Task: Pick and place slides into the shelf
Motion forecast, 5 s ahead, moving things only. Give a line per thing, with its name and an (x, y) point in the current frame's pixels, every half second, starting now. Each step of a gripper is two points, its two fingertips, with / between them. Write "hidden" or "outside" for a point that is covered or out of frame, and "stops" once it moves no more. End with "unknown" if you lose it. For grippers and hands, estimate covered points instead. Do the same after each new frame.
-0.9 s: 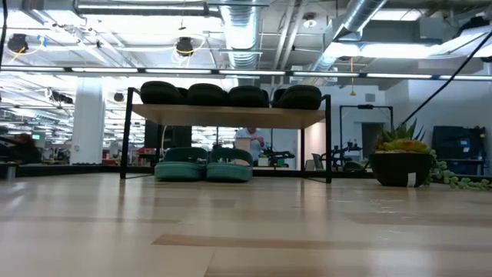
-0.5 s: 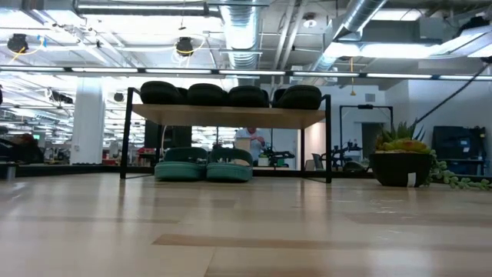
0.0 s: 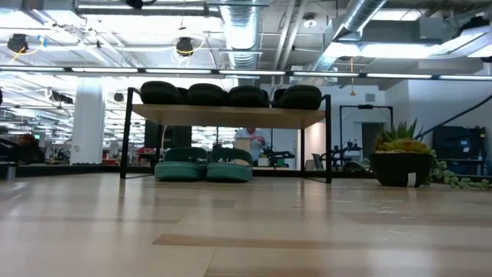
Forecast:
robot's left gripper: outside outside (141, 7)/(141, 6) (131, 26)/(131, 25) (127, 37)/(127, 36) (129, 48)/(129, 47) (130, 62)/(130, 61) (130, 48)/(129, 47) (133, 44)/(132, 43) (131, 60)/(130, 60) (123, 85)/(122, 85)
robot's right gripper: outside outside outside (385, 16)/(385, 16) (387, 30)/(387, 30) (386, 61)/(386, 61) (382, 68)/(382, 68) (381, 66)/(381, 66) (380, 58)/(380, 58) (380, 64)/(380, 64) (383, 74)/(383, 74)

